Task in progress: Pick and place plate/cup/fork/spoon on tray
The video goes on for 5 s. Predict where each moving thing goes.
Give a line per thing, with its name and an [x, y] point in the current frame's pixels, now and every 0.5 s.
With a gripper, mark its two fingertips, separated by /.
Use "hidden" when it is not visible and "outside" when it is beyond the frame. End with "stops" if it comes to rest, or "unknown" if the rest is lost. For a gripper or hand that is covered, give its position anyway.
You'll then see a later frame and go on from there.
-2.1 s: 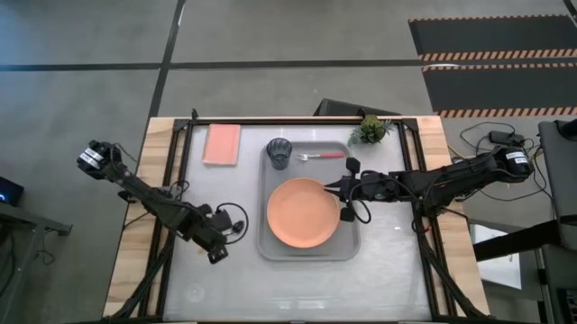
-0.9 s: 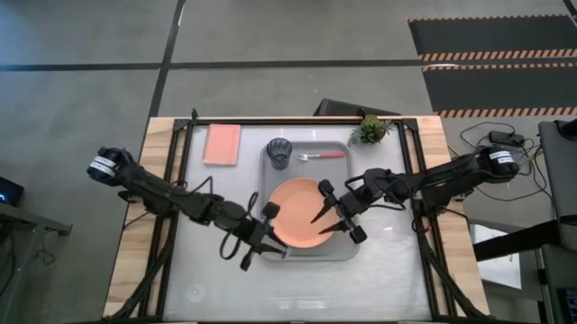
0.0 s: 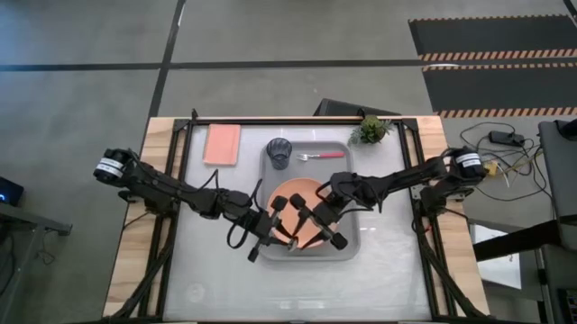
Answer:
spoon with yellow handle: [293, 245] [295, 242] [294, 238] [295, 239] [298, 204] [322, 156] [324, 159] [324, 161] [323, 164] stops
robot's left gripper: [297, 243]/[296, 244] [298, 238]/[297, 241] [299, 236]/[297, 239] [299, 233]/[296, 241] [275, 204]/[273, 217] [250, 166]/[255, 177] [246, 166]/[250, 178] stops
robot's right gripper: [299, 248]/[291, 239] [293, 244]/[292, 243] [293, 243]/[293, 243] [295, 244]/[295, 244] [299, 210]/[299, 210] [322, 152]/[323, 152] [322, 156]/[322, 156] [320, 155]/[320, 155] [319, 159]/[319, 158] [319, 161]/[319, 161] [331, 169]/[331, 169]

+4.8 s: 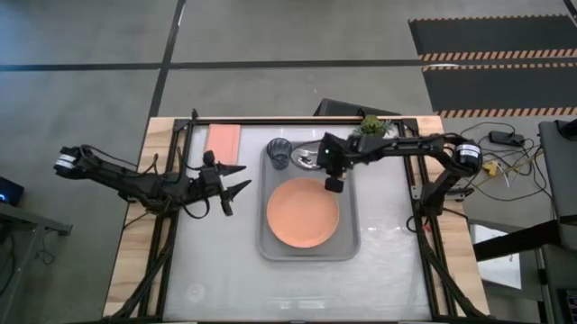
robot's left gripper: [246, 167]/[250, 178] [246, 167]/[250, 178] [246, 167]/[250, 178] [246, 167]/[250, 178] [246, 167]/[250, 178] [246, 167]/[250, 178] [246, 167]/[250, 178] [246, 167]/[250, 178] [246, 167]/[250, 178] [246, 167]/[250, 178] [239, 192]/[239, 193]
robot's right gripper: [325, 170]/[325, 170] [319, 159]/[319, 159] [319, 164]/[319, 163] [322, 164]/[322, 164] [344, 183]/[344, 183] [335, 185]/[335, 185] [338, 184]/[338, 184] [341, 173]/[341, 173] [341, 166]/[341, 166] [338, 165]/[338, 165] [340, 179]/[340, 179]

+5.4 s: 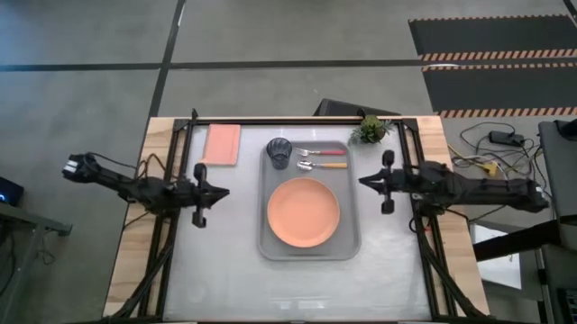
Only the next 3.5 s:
robot's left gripper: [229, 191]/[229, 191] [223, 191]/[223, 191] [221, 183]/[221, 183] [224, 185]/[224, 185] [228, 188]/[228, 188] [231, 192]/[231, 192] [233, 194]/[233, 194] [235, 196]/[235, 196]

